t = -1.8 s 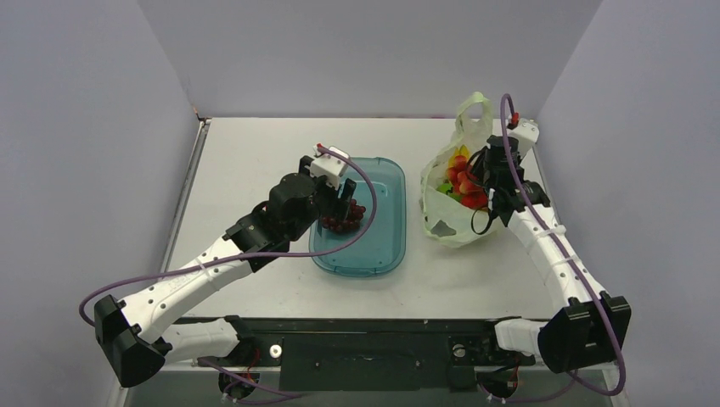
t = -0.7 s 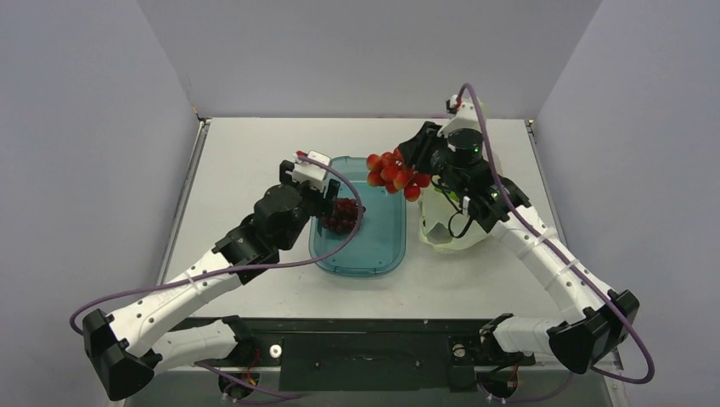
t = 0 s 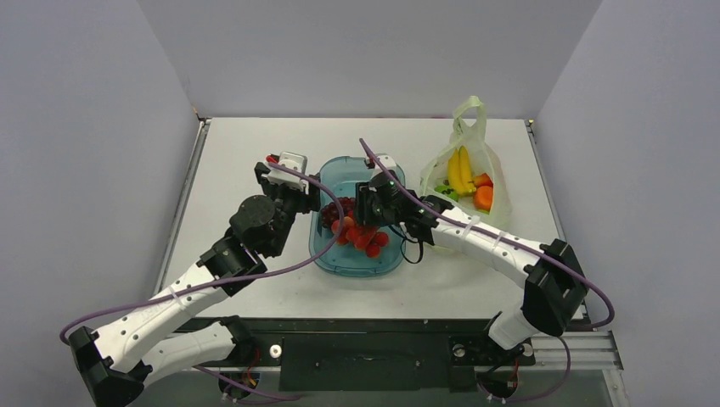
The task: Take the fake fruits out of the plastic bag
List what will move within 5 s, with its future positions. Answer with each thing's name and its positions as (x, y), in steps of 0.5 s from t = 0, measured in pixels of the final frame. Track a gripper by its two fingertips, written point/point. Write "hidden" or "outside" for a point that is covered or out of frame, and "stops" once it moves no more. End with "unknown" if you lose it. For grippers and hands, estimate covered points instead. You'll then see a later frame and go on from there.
pale green plastic bag: (466, 191) (466, 191) (464, 191) (463, 191) (462, 194) (461, 200) (463, 206) (464, 212) stops
yellow bananas: (460, 171) (460, 171) (460, 171) (460, 171) (460, 171) (460, 172) (461, 178) (462, 185) (461, 186) hidden hidden
robot's left gripper: (291, 166)/(317, 172) (291, 166)/(317, 172) (293, 166)/(319, 173) (326, 174)/(360, 186) (402, 221)/(424, 222) (429, 237)/(429, 237) (413, 257)/(413, 257) (418, 262)/(418, 262) (428, 268)/(428, 268) stops
robot's right gripper: (353, 214)/(363, 213) (368, 198)/(384, 197) (455, 177)/(464, 181) (453, 187)/(460, 190) (447, 195)/(455, 198) (447, 205)/(454, 208) (443, 229)/(448, 232) (460, 188)/(473, 196) (446, 194)/(463, 204) (432, 192)/(450, 203) (439, 189)/(456, 199)

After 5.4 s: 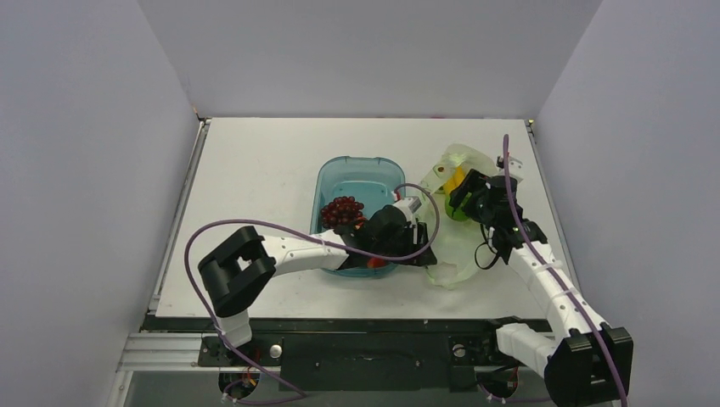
pale green plastic bag: (462, 216) (462, 217) (465, 217) (465, 217) (465, 217) (465, 217) (465, 217) (465, 217) (467, 216) (471, 211) (473, 204)
small striped watermelon: (457, 208) (423, 208) (382, 204) (381, 202) stops
robot's left gripper: (421, 259)/(435, 261) (374, 227)/(400, 229) (313, 220)/(342, 220) (313, 228)/(342, 227) (328, 236)/(354, 235) (380, 248)/(406, 251) (401, 249)/(427, 253) (424, 248)/(442, 251) (436, 251)/(436, 251) stops
robot's right gripper: (452, 194)/(471, 203) (417, 198)/(437, 202) (371, 197)/(392, 197) (363, 184)/(386, 181) (369, 175)/(398, 173) (406, 194)/(434, 194) (444, 204)/(468, 211) (454, 204)/(464, 208) (462, 200)/(473, 208) (460, 192)/(471, 202) (463, 187)/(468, 192)

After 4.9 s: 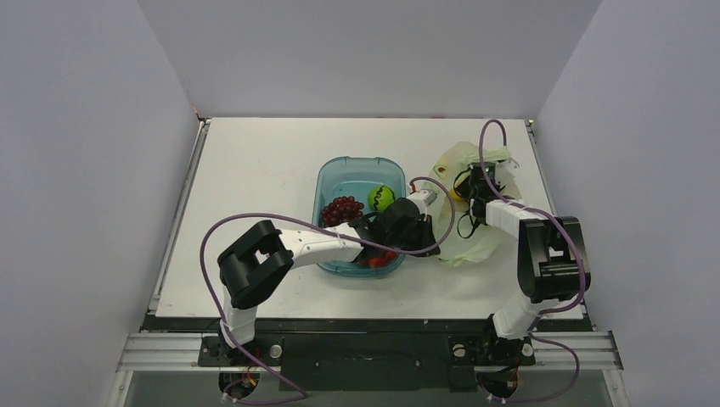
yellow bananas: (464, 191) (465, 188) (466, 191) (466, 202) (402, 204) (360, 193) (350, 185) (354, 185) stops
robot's left gripper: (440, 251)/(440, 251) (439, 252)/(439, 252) (444, 245)/(444, 245) (432, 237)/(435, 238) (364, 218)/(388, 222) (288, 221)/(321, 222) (279, 229)/(311, 230) (296, 233)/(327, 234) (352, 239)/(379, 242) (430, 248)/(453, 254) (439, 252)/(459, 254)
robot's right gripper: (463, 187)/(469, 193) (466, 185)/(467, 187) (483, 202)/(485, 203) (487, 217)/(489, 218) (427, 207)/(429, 207) (385, 196)/(387, 196) (360, 168)/(376, 167) (381, 182)/(402, 180) (439, 201)/(460, 204) (475, 212)/(489, 220) (467, 202)/(479, 209)

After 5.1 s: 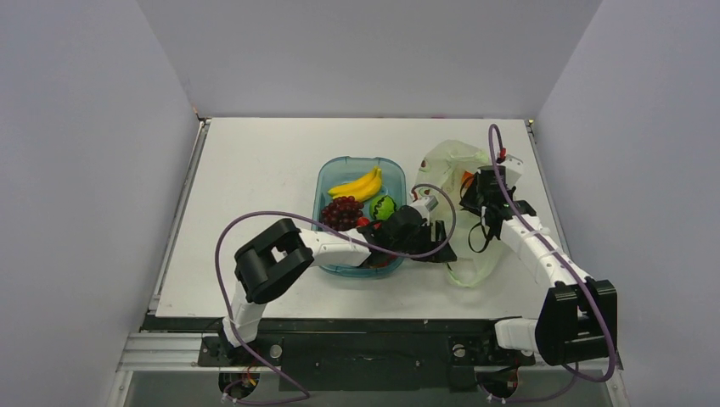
green apple: hidden hidden hidden hidden hidden hidden hidden (476, 210) (461, 224) (393, 230) (342, 245)
orange fruit: (476, 186) (469, 183) (466, 187) (465, 188) (464, 189) (464, 189) (464, 186) (472, 193) (474, 197) (479, 202) (480, 203)
robot's left gripper: (441, 256)/(455, 257) (445, 265)/(445, 265) (452, 273)/(452, 273) (452, 275)/(452, 275) (452, 274)/(452, 274) (450, 271)/(450, 271) (448, 271)/(448, 271) (441, 269)/(447, 269) (432, 240)/(450, 245) (338, 209)/(365, 215) (274, 215)/(304, 216)
robot's right gripper: (468, 200)/(480, 207) (476, 200)/(488, 206) (478, 204)/(496, 213) (468, 199)/(489, 208) (466, 200)/(485, 208) (469, 208)/(488, 215) (471, 201)/(485, 208) (479, 193)/(491, 201) (463, 206)/(475, 212) (392, 215)/(403, 216) (317, 227)/(317, 227)

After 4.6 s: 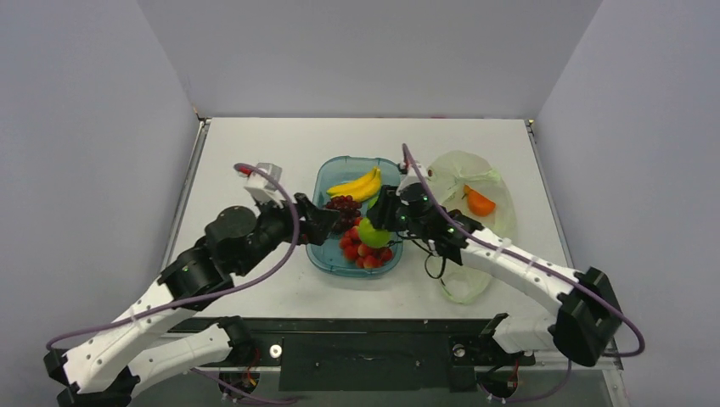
pale green plastic bag: (466, 223) (466, 223) (466, 223) (466, 223) (466, 223) (465, 224) (465, 226) (467, 230) (465, 231) (459, 236) (459, 239)
green apple: (375, 232) (330, 250) (330, 250) (330, 251) hidden hidden hidden hidden hidden hidden hidden
small dark maroon fruit: (453, 215) (453, 215) (453, 215) (453, 215) (453, 215) (453, 215) (453, 217) (452, 226) (449, 225) (444, 228) (449, 231)
robot's left gripper: (311, 207)/(340, 212) (273, 218)/(303, 218) (295, 221)/(326, 223) (355, 234)/(383, 237) (419, 256)/(442, 261) (429, 263)/(447, 267) (437, 265)/(437, 265) (439, 269)/(439, 269) (435, 273)/(435, 273) stops
robot's right gripper: (368, 215)/(378, 215) (319, 234)/(319, 234) (334, 221)/(336, 220) (415, 206)/(420, 207) (466, 223)/(473, 226) (464, 213)/(470, 217) (460, 215)/(466, 218) (457, 246)/(462, 250) (453, 223)/(463, 229) (433, 229)/(436, 231) (442, 227)/(451, 232)

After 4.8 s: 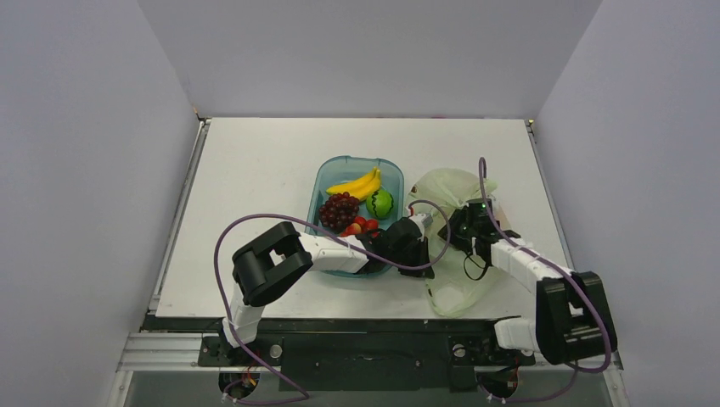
pale green plastic bag: (459, 238) (459, 239) (460, 241) (460, 241) (459, 236) (462, 237) (462, 235) (461, 233) (457, 232) (445, 224) (440, 220)
robot's left gripper: (433, 275)/(433, 275) (434, 276)/(434, 276) (435, 279)/(435, 279) (435, 281)/(435, 281) (432, 276)/(432, 276) (435, 268)/(435, 268) (434, 268)/(436, 268) (423, 257)/(442, 261) (386, 225)/(409, 233) (305, 222)/(333, 223) (308, 232)/(336, 232)
robot's right gripper: (438, 234)/(445, 238) (448, 238)/(455, 242) (449, 264)/(452, 266) (447, 251)/(457, 257) (449, 222)/(467, 233) (442, 227)/(461, 236) (450, 215)/(466, 223) (446, 213)/(463, 220) (392, 222)/(408, 225) (348, 190)/(364, 192) (337, 174)/(357, 176)

